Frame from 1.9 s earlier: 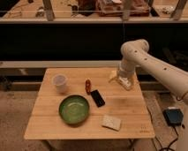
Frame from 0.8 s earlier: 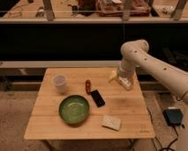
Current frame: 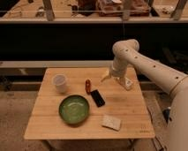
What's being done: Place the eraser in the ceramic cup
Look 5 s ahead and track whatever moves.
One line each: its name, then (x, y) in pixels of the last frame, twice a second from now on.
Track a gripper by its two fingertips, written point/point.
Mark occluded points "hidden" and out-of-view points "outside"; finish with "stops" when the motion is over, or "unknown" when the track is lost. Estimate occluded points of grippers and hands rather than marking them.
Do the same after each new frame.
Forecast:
robot's right gripper: (121, 84)/(102, 82) (116, 86)/(97, 82) (111, 88)/(93, 83) (109, 90)/(91, 84) (109, 92)/(91, 86) (109, 94)/(92, 87) (108, 94)/(91, 87) (108, 95)/(91, 88) (108, 95)/(91, 88) stops

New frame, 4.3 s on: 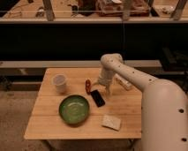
robot's right gripper: (108, 96)/(92, 88) (108, 96)/(92, 88) (107, 97)/(92, 88) (107, 96)/(91, 89) (103, 93)/(86, 93) (104, 94)/(87, 95) (103, 89)/(85, 89) (103, 91)/(86, 91) (108, 96)/(90, 98) (108, 98)/(91, 101) (106, 99)/(89, 102)

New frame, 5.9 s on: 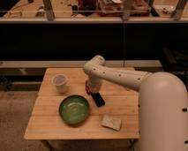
black eraser: (98, 98) (98, 98) (98, 98) (98, 98) (98, 99) (98, 99) (96, 99) (96, 97) (93, 87) (86, 77) (77, 71)
robot's right gripper: (97, 91)/(92, 92) (101, 93)/(89, 95) (102, 94)/(85, 98) (103, 95)/(86, 98) (103, 97)/(87, 100) (102, 99)/(90, 101) (97, 99)/(93, 100) (97, 97)/(91, 98) (92, 87)/(90, 87) (84, 78)/(83, 79) (76, 73)/(75, 73)

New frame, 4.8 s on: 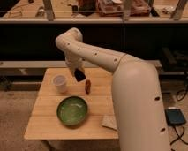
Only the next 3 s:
black eraser: (78, 73) (74, 68) (68, 69) (62, 70) (58, 71) (61, 73) (62, 75)
robot's right gripper: (77, 74)/(76, 75) (73, 70)/(72, 71) (62, 70)/(61, 71) (58, 71)/(57, 71) (57, 73)/(56, 73) (60, 74)/(54, 76) (64, 75)/(56, 78)

